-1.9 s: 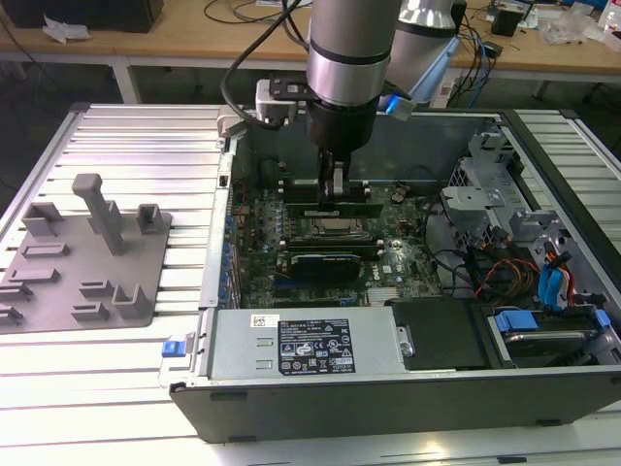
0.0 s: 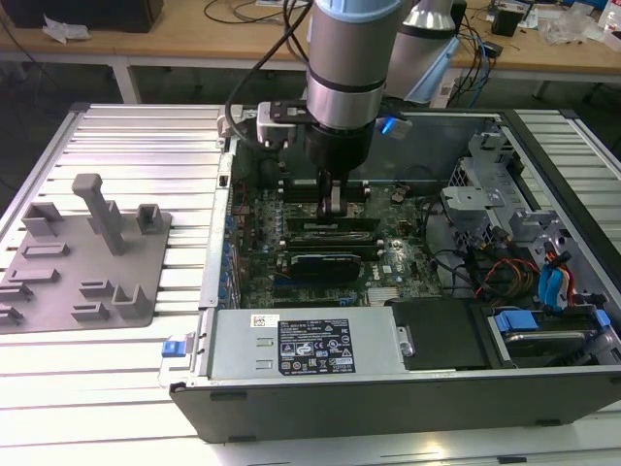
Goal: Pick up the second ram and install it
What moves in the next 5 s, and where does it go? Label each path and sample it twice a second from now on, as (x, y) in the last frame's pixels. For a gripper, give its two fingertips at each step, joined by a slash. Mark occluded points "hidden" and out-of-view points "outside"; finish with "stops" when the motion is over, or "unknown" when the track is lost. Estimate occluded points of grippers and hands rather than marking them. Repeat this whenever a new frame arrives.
green RAM stick: (333, 225) (333, 230) (333, 235) stops
gripper: (320, 234)/(320, 234) (320, 239)/(320, 239) (319, 243)/(319, 243) stops

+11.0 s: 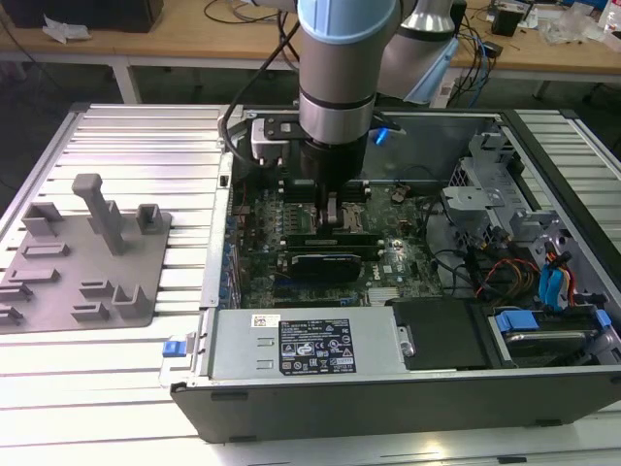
gripper: (319, 240)/(320, 244) (330, 239)/(330, 243) (330, 241)/(330, 241) (331, 241)/(331, 241) (331, 241)/(331, 241) (337, 241)/(337, 241) (360, 241)/(360, 241) (366, 241)/(366, 241) stops

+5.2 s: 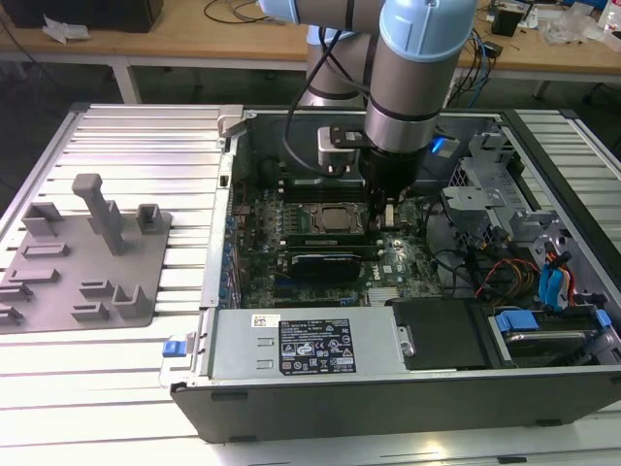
gripper: (367, 245)/(367, 245) (367, 246)/(367, 246) (367, 246)/(367, 246) (367, 243)/(367, 243) (369, 237)/(369, 237) (353, 238)/(353, 238) (336, 238)/(336, 238) (317, 239)/(317, 239) (311, 241)/(311, 241) stops

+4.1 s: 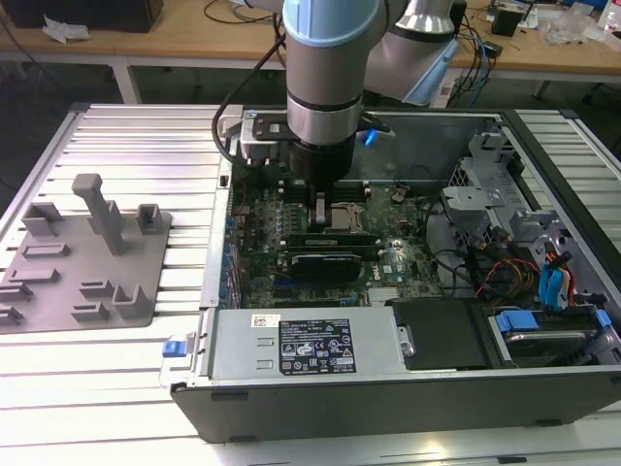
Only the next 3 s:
gripper: (311, 241)/(311, 241) (310, 245)/(310, 245) (310, 246)/(310, 246) (310, 247)/(310, 247) (311, 240)/(311, 240) (320, 234)/(320, 234) (333, 234)/(333, 234)

